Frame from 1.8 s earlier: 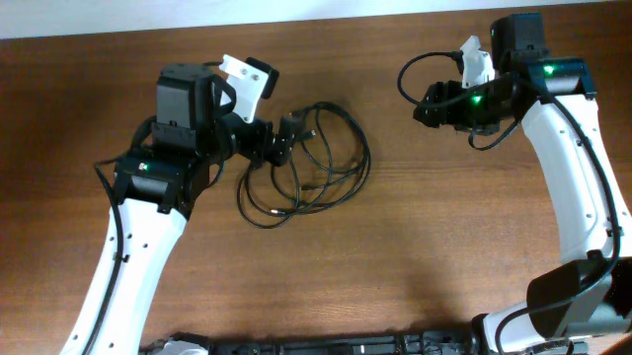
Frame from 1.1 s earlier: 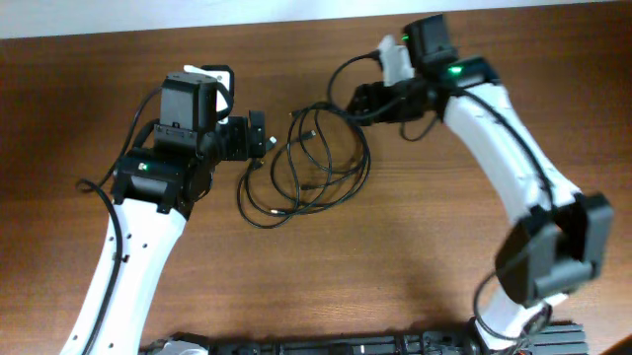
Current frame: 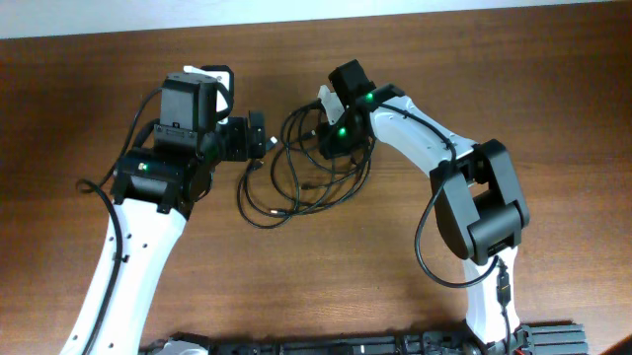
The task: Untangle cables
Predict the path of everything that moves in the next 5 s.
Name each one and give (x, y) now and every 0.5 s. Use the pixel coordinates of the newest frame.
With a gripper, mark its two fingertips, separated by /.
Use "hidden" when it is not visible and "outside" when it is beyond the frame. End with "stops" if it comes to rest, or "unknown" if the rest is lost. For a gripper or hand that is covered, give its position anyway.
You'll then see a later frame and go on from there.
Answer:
thick black cable: (314, 166) (334, 133) (363, 118) (373, 97) (420, 98) (455, 91) (460, 87) (474, 71) hidden hidden hidden
loose black cable: (301, 173) (314, 155) (334, 160) (351, 160) (357, 162) (363, 165) (374, 171) (377, 167) stops
coiled black cable: (314, 164) (320, 148) (316, 148) (317, 148) (320, 150) (333, 155) (346, 155) (360, 144) stops
robot's left gripper: (204, 122)/(260, 122) (204, 122)/(260, 123) (204, 122)/(260, 123) (222, 125)/(275, 128) (241, 132)/(290, 135) (241, 137)/(290, 139) (247, 148)/(295, 150) stops
robot's right gripper: (322, 150)/(322, 150) (350, 63)/(350, 63) (377, 48)/(377, 48) (369, 37)/(369, 37) outside outside outside outside outside outside outside

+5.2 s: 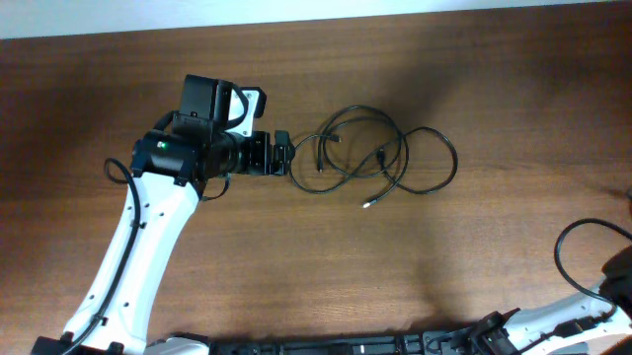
loose black cable: (379, 166) (379, 166) (379, 166) (379, 166) (379, 166) (379, 166) (379, 166) (381, 161) (391, 129) (409, 112) (430, 114)
coiled black cable: (362, 143) (362, 143) (362, 143) (362, 143) (362, 143) (362, 143) (362, 143) (364, 145) (374, 140) (381, 139) (382, 143)
robot's right gripper: outside outside outside outside (546, 99)/(587, 125) (429, 100)/(470, 117) (366, 141)/(399, 154) (382, 151)/(383, 151) (396, 60)/(396, 60) outside (484, 43)/(484, 43)

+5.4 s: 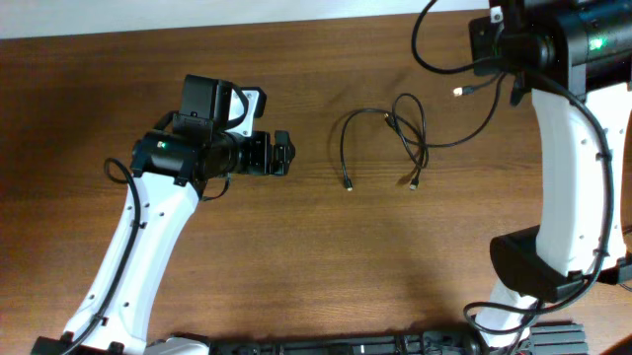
loose black cable: (446, 116) (495, 136) (537, 142) (567, 125) (578, 143) (575, 153) stops
robot's right gripper: (511, 40)/(511, 40) (566, 90)/(566, 90) (579, 74)/(579, 74) outside outside (622, 102)/outside (572, 103)/(614, 130) (485, 95)/(528, 102) (399, 95)/(439, 84) (381, 127)/(413, 115) (386, 129)/(406, 122)

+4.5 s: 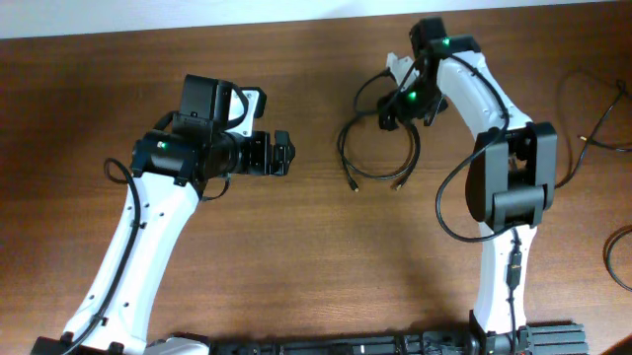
coiled black cable: (379, 147) (377, 149) (375, 150) (370, 145) (388, 120) (467, 90) (534, 88) stops
robot's right gripper: (381, 127)/(413, 115) (386, 129)/(406, 122) (385, 129)/(410, 119) (398, 124)/(399, 123) (405, 104)/(405, 103) (520, 97)/(520, 97) (568, 112)/(570, 116) (545, 61)/(553, 84) (468, 54)/(491, 71) (428, 74)/(477, 61) (388, 86)/(439, 61)

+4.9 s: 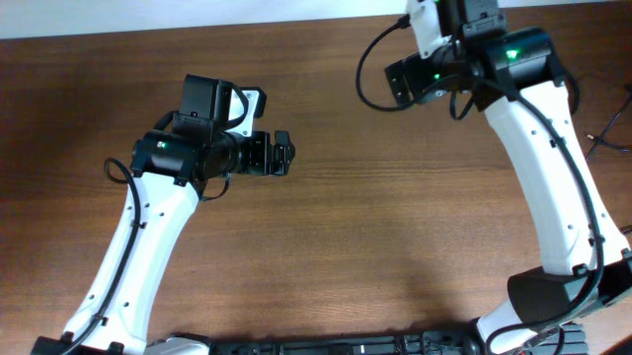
robot's left gripper: (247, 149)/(295, 151) (247, 149)/(295, 151) (247, 149)/(295, 151) (232, 138)/(283, 142) (199, 134)/(256, 148) (161, 177)/(218, 179) (160, 204)/(213, 198) (156, 212)/(211, 205) stops

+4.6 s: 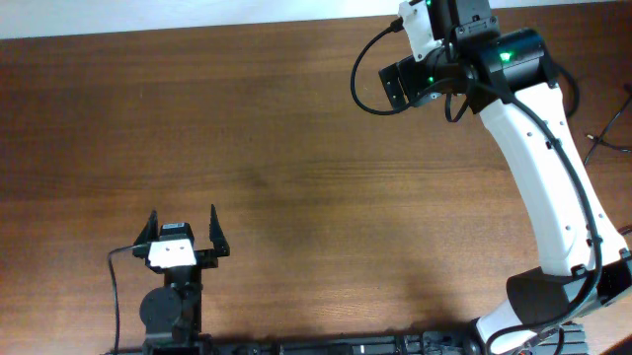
robot's right gripper: (389, 85)/(440, 61) (389, 85)/(440, 61) (397, 84)/(448, 57) (389, 54)/(445, 27) (391, 116)/(443, 95) (410, 175)/(462, 159) (415, 194)/(465, 180) (433, 199)/(485, 190) (456, 191)/(509, 190) stops

